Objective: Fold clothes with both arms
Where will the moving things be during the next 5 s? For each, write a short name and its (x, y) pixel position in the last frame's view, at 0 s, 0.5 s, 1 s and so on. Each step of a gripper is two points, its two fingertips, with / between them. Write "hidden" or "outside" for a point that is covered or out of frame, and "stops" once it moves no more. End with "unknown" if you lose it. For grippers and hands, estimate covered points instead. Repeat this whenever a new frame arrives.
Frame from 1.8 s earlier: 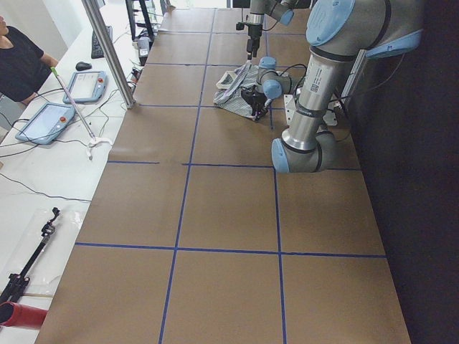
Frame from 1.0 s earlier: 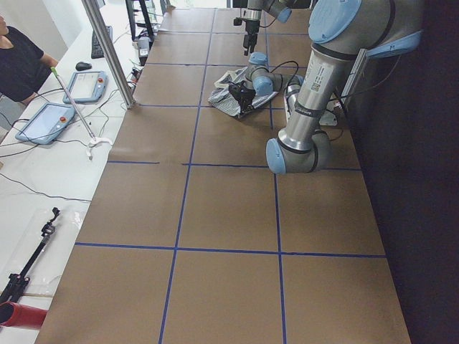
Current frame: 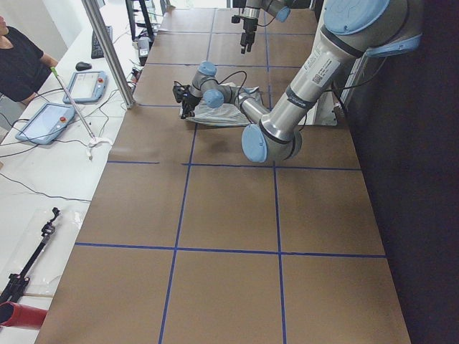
striped shirt: (221, 107) (218, 109) (214, 110) (211, 112) stops
robot's left gripper: (183, 119)/(183, 119) (167, 118)/(167, 118) (159, 125)/(158, 117) (168, 128)/(168, 114) (185, 118)/(185, 103) (195, 119)/(195, 105) (196, 119)/(196, 105) (196, 119)/(196, 105) (196, 118)/(196, 104) stops
robot's right gripper: (243, 55)/(248, 53) (242, 54)/(247, 53) (238, 56)/(243, 54) (230, 69)/(234, 63) (231, 89)/(232, 80) (242, 99)/(242, 88) (244, 101)/(243, 90) (246, 101)/(245, 89) (247, 99)/(245, 87) (246, 91)/(244, 79) (238, 82)/(236, 70)

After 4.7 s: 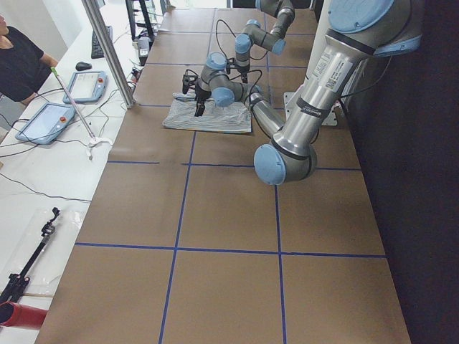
robot's right gripper: (245, 87)/(243, 75) (233, 84)/(231, 72) (230, 97)/(227, 85) (233, 99)/(230, 87) (231, 98)/(228, 86) (225, 90)/(222, 78) (219, 77)/(216, 65) (198, 88)/(195, 77) (195, 98)/(193, 86) (199, 100)/(196, 88) (195, 95)/(192, 83)

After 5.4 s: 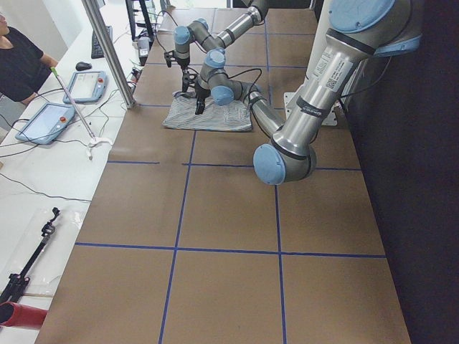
robot's left gripper: (197, 114)/(197, 99) (197, 114)/(197, 99) (196, 114)/(197, 100) (194, 115)/(194, 99) (193, 114)/(193, 99) (194, 112)/(194, 96) (197, 111)/(196, 95) (226, 119)/(220, 105) (257, 125)/(247, 115) (256, 129)/(246, 120) (251, 129)/(241, 119)
robot's right gripper: (187, 82)/(184, 71) (182, 79)/(179, 68) (185, 90)/(182, 79) (185, 96)/(183, 84) (186, 95)/(183, 82) (180, 82)/(177, 70) (180, 77)/(178, 66) (201, 71)/(202, 62) (211, 72)/(213, 64) stops

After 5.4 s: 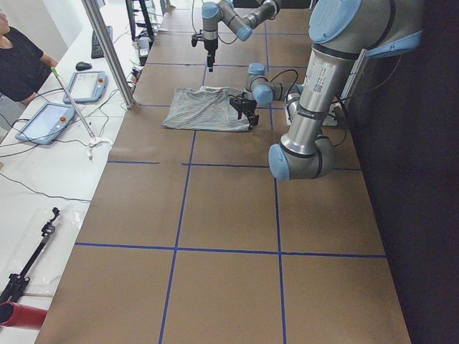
robot's right gripper: (211, 72)/(213, 64) (211, 72)/(213, 64) (212, 72)/(213, 64) (212, 72)/(213, 64) (212, 72)/(214, 64) (212, 73)/(215, 64) (223, 79)/(228, 72) (237, 93)/(246, 85) (240, 98)/(250, 91) (240, 100)/(250, 93) (242, 102)/(252, 94)

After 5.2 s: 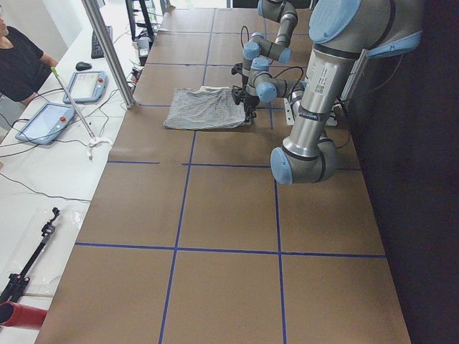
striped shirt: (209, 109) (209, 109) (209, 109) (209, 109) (209, 109) (212, 109) (217, 110) (221, 111) (220, 112) (217, 112) (214, 112)
robot's left gripper: (246, 122)/(246, 122) (246, 122)/(246, 122) (246, 121)/(246, 121) (246, 122)/(246, 121) (246, 121)/(246, 121) (258, 116)/(258, 115) (271, 112)/(271, 112) (253, 109)/(253, 109) (242, 113)/(242, 112) (226, 115)/(226, 114) (190, 125)/(189, 121)
robot's right gripper: (242, 102)/(253, 94) (244, 102)/(251, 96) (244, 102)/(251, 97) (246, 101)/(249, 99) (245, 100)/(246, 99) (251, 94)/(252, 94) (261, 92)/(261, 92) (249, 88)/(250, 88) (238, 91)/(239, 91) (222, 92)/(222, 92) (188, 96)/(191, 94)

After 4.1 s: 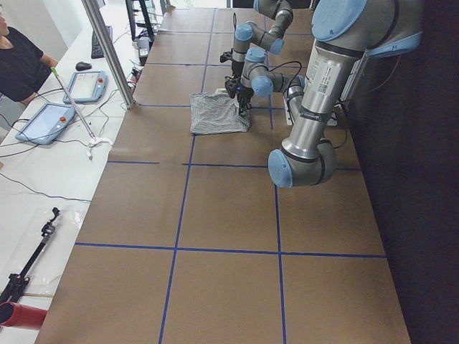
robot's left gripper: (241, 113)/(240, 113) (220, 115)/(220, 115) (186, 128)/(184, 122) (183, 131)/(180, 117) (172, 130)/(172, 115) (145, 166)/(154, 149) (159, 216)/(174, 196) (173, 245)/(185, 222) (187, 250)/(197, 226) (193, 251)/(202, 227) (193, 247)/(203, 223)
robot's right gripper: (236, 92)/(236, 92) (217, 93)/(218, 92) (182, 94)/(187, 92) (170, 85)/(179, 80) (170, 57)/(176, 49) (191, 20)/(191, 12) outside outside outside (232, 1)/outside (228, 5)/outside

